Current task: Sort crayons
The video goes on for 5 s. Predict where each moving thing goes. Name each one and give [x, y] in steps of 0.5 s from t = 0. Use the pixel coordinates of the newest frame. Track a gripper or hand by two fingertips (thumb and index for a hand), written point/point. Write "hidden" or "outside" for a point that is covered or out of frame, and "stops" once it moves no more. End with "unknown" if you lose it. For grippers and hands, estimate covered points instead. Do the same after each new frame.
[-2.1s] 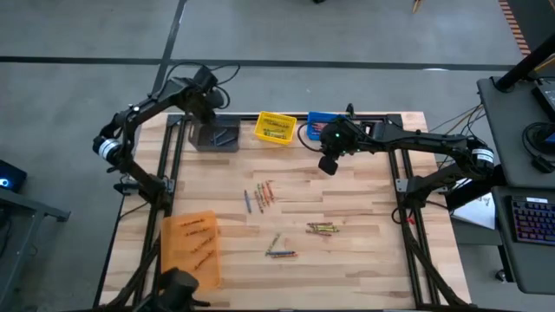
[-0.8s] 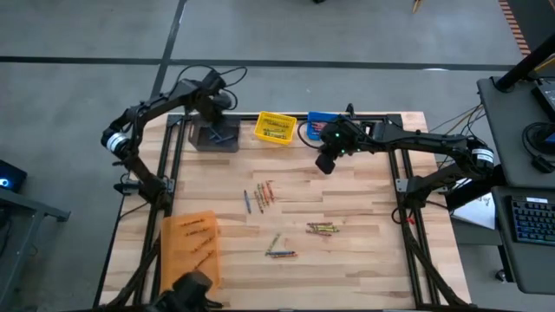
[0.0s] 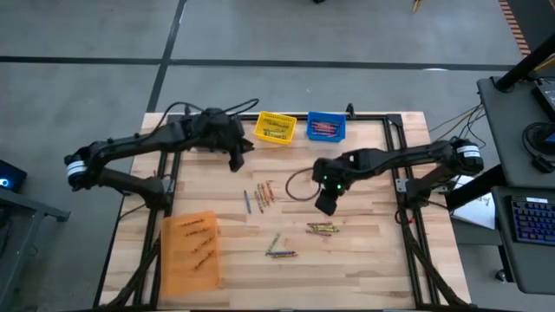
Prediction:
operator's hand: outside outside outside outside outside outside outside outside outside [369, 309]/[372, 300] [380, 307]/[382, 297]
robot's left gripper: [253, 145]/[254, 148] [251, 169]/[252, 172] [253, 187]/[253, 190] [252, 192]/[252, 195] [252, 191]/[252, 195] [252, 191]/[252, 195] [252, 191]/[252, 195] [252, 191]/[252, 194] [249, 189]/[250, 192] [249, 180]/[249, 183] [248, 162]/[249, 166]
robot's right gripper: [321, 200]/[322, 198] [327, 221]/[328, 219] [328, 224]/[328, 222] [325, 224]/[325, 219] [323, 223]/[323, 217] [322, 223]/[322, 218] [321, 221]/[321, 220] [317, 213]/[317, 213] [309, 181]/[309, 181] [322, 132]/[322, 132] [329, 119]/[329, 119]

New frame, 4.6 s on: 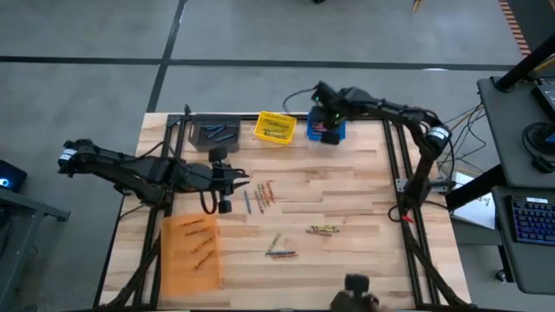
operator's hand: [369, 309]/[372, 300] [383, 306]/[385, 296] [390, 306]/[391, 295] [388, 307]/[390, 297] outside outside outside outside outside outside outside
robot's left gripper: [249, 177]/[249, 180] [248, 162]/[249, 165] [248, 162]/[249, 165] [249, 163]/[250, 166] [250, 164]/[251, 167] [250, 164]/[251, 167] [264, 182]/[264, 185] [271, 185]/[270, 187] stops
robot's right gripper: [326, 125]/[326, 125] [330, 121]/[330, 121] [328, 124]/[328, 124] [328, 124]/[328, 123] [327, 123]/[329, 119] [330, 128]/[331, 125] [329, 160]/[330, 157] [331, 191]/[332, 188] [326, 203]/[327, 200] stops

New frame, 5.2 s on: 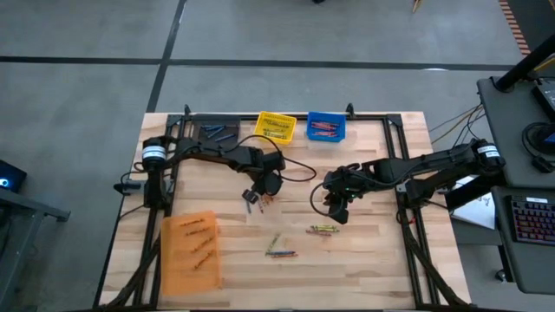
orange crayon: [270, 192] [270, 192] [272, 191] [279, 181] [259, 191] [228, 218] hidden [203, 255] stops
robot's left gripper: [271, 187]/[268, 191] [273, 188]/[269, 192] [272, 188]/[272, 188] [279, 181]/[279, 181] [260, 192]/[260, 192] [215, 221]/[215, 221] [188, 237]/[188, 237] [190, 233]/[190, 233] [190, 232]/[191, 235] [201, 228]/[202, 235] [229, 201]/[229, 206]
robot's right gripper: [324, 204]/[325, 200] [324, 203]/[325, 199] [324, 202]/[325, 198] [319, 184]/[320, 181] [317, 183]/[318, 180] [316, 183]/[317, 180] [315, 182]/[316, 179] [313, 182]/[315, 179] [312, 182]/[314, 179] [312, 182]/[314, 179] [311, 192]/[312, 190]

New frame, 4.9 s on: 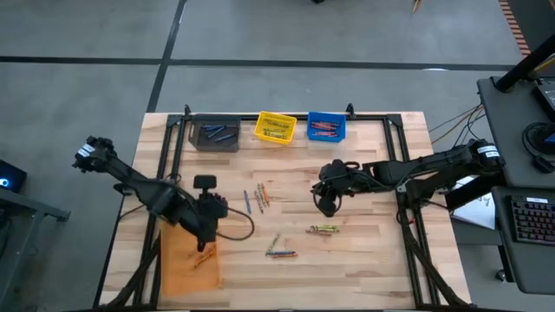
robot's left gripper: [224, 205]/[224, 210] [240, 190]/[240, 195] [243, 168]/[245, 173] [246, 161]/[248, 165] [246, 161]/[248, 165] [247, 161]/[248, 166] [251, 165]/[252, 169] [253, 166]/[254, 171] [251, 164]/[252, 169] [242, 159]/[244, 164] [226, 148]/[227, 153]
robot's right gripper: [311, 190]/[312, 188] [312, 205]/[313, 203] [328, 220]/[329, 218] [336, 221]/[336, 218] [330, 223]/[330, 220] [327, 227]/[327, 220] [326, 225]/[326, 218] [324, 222]/[324, 218] [323, 214]/[323, 214] [303, 183]/[303, 183] [275, 139]/[275, 139]

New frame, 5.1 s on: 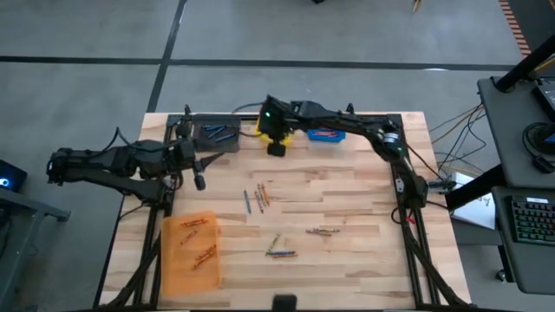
robot's left gripper: [223, 147]/[225, 152] [218, 146]/[220, 151] [220, 147]/[222, 152] [220, 147]/[222, 152] [221, 147]/[223, 152] [227, 150]/[228, 155] [233, 155]/[235, 160] [240, 163]/[242, 168] [246, 183]/[246, 188] [249, 194]/[248, 199] [247, 200]/[246, 204]
robot's right gripper: [271, 133]/[271, 133] [277, 124]/[277, 123] [280, 125]/[280, 125] [279, 127]/[279, 125] [278, 125]/[278, 121] [280, 128]/[281, 125] [296, 153]/[296, 150] [303, 179]/[302, 176] [312, 199]/[311, 196] [323, 212]/[323, 209] [324, 215]/[323, 212]

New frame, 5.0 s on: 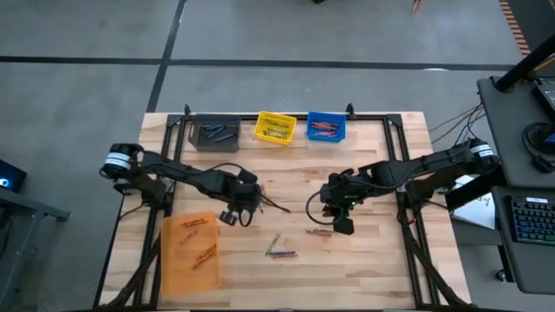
robot's left gripper: [247, 200]/[246, 204] [248, 201]/[246, 205] [248, 202]/[246, 206] [248, 202]/[246, 206] [247, 204]/[246, 205] [246, 200]/[246, 201] [242, 170]/[242, 170] [222, 134]/[222, 134] [222, 126]/[222, 127] [223, 119]/[224, 123] [235, 121]/[237, 124]
robot's right gripper: [324, 215]/[323, 212] [324, 217]/[324, 214] [324, 217]/[324, 214] [323, 217]/[323, 213] [322, 216]/[322, 213] [322, 216]/[322, 213] [321, 216]/[321, 213] [318, 215]/[318, 211] [318, 214]/[318, 211] [318, 214]/[317, 211] [314, 208]/[314, 204]

